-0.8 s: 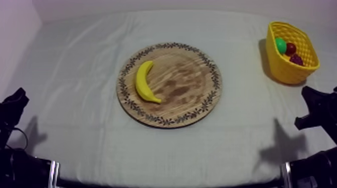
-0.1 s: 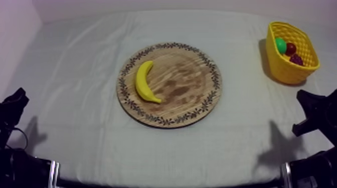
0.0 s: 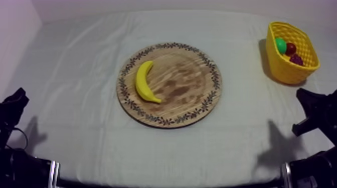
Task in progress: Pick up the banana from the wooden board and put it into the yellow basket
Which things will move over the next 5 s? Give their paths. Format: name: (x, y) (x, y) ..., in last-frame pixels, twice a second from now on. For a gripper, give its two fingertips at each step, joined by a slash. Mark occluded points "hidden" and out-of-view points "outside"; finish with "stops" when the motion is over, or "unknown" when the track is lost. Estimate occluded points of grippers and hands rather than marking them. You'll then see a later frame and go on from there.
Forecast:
yellow banana: (144, 83) (144, 83) (144, 83) (144, 83) (144, 83) (144, 83) (144, 83) (145, 83) (147, 84) (149, 85) (181, 60)
robot's right gripper: (302, 97)/(303, 97) (313, 72)/(313, 72) (310, 7)/(310, 7) outside (187, 29)/(188, 29) (159, 43)/(180, 37) (139, 65)/(176, 52) (137, 80)/(170, 68) (137, 82)/(163, 72) (146, 82)/(159, 76) (167, 59)/(180, 54)

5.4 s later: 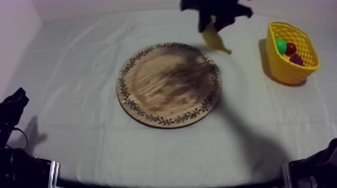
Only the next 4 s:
yellow banana: (212, 35) (268, 22) (284, 34) (282, 47) hidden hidden hidden hidden hidden
robot's right gripper: (211, 28)/(225, 25) (271, 9)/(285, 11) (288, 24)/(305, 28) (291, 18)/(317, 24) (313, 11)/(323, 14) (329, 29)/(331, 30) (320, 76)/(320, 76) (308, 102)/(308, 102) (306, 99)/(306, 99)

